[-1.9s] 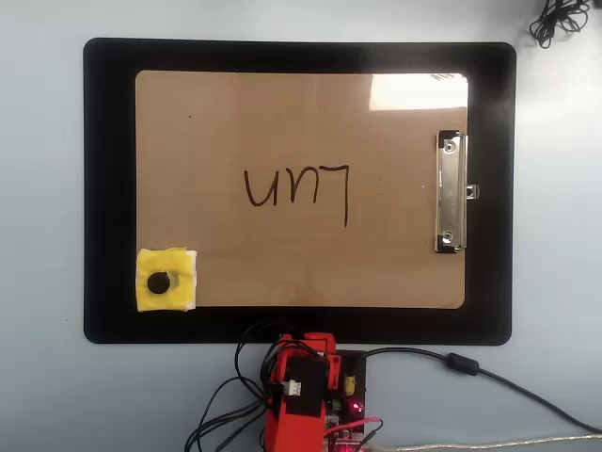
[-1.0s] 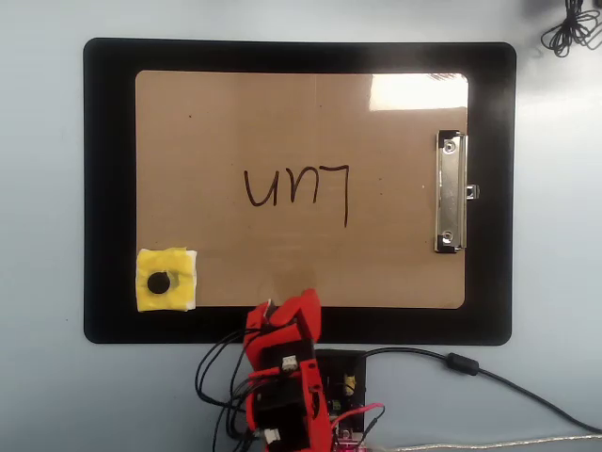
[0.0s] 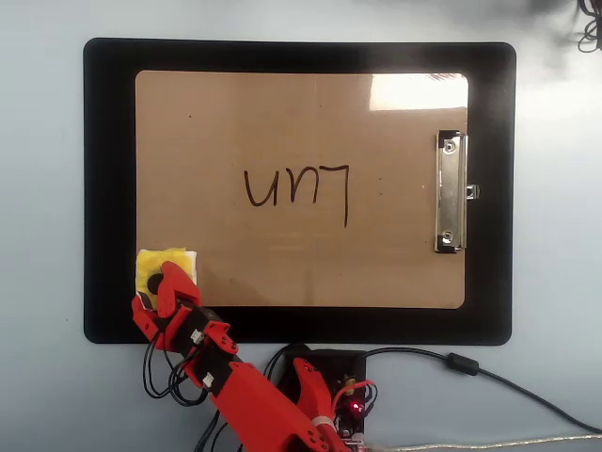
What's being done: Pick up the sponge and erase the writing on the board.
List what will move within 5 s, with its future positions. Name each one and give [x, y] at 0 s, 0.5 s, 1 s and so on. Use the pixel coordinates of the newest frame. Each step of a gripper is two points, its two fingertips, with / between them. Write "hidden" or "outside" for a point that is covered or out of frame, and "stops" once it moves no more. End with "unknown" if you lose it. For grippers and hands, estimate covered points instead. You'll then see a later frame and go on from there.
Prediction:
yellow sponge with black knob: [167, 280] [167, 280] [166, 278] [186, 269] [288, 256] [339, 251] [356, 213] [344, 235] [346, 217] [349, 202] [344, 211]
red robot gripper: [137, 295]/[167, 264] [138, 291]/[166, 261] [144, 287]/[168, 261] [164, 272]/[189, 252] [269, 249]/[297, 243] [323, 239]/[351, 241] [348, 188]/[370, 192] [338, 208]/[357, 211] [341, 191]/[360, 194] [345, 176]/[364, 179] [342, 187]/[360, 191]

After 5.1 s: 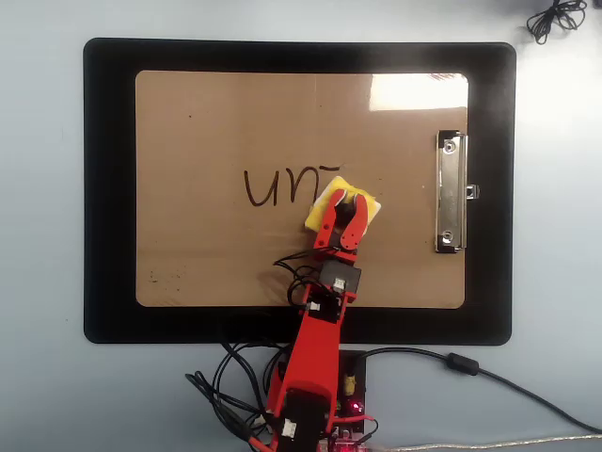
yellow sponge with black knob: [342, 214] [319, 186] [326, 214] [331, 187] [323, 164] [299, 189] [295, 227] [314, 212] [312, 191] [274, 190] [278, 232]
red robot gripper: [341, 190]/[359, 195] [313, 163]/[332, 165] [322, 189]/[340, 192] [328, 162]/[346, 166] [317, 138]/[336, 141] [289, 163]/[309, 164] [286, 202]/[305, 202] [307, 187]/[325, 188] [305, 167]/[324, 168] [262, 167]/[280, 165] [266, 208]/[285, 206]

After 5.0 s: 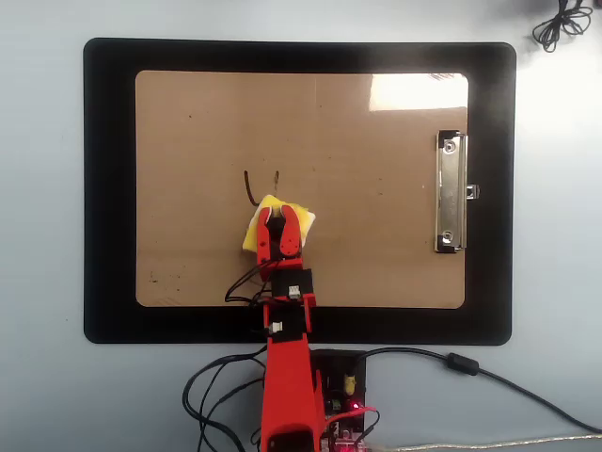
yellow sponge with black knob: [278, 232] [285, 234] [281, 203] [266, 218] [253, 188] [244, 202] [255, 194] [228, 231] [182, 264] [166, 264] [166, 264]
red robot gripper: [266, 208]/[285, 206] [274, 211]/[292, 210] [269, 179]/[288, 177] [253, 195]/[272, 193] [238, 165]/[258, 161] [228, 180]/[248, 176] [241, 171]/[260, 168] [209, 211]/[229, 204] [157, 250]/[174, 236] [134, 252]/[151, 236] [184, 261]/[229, 239]

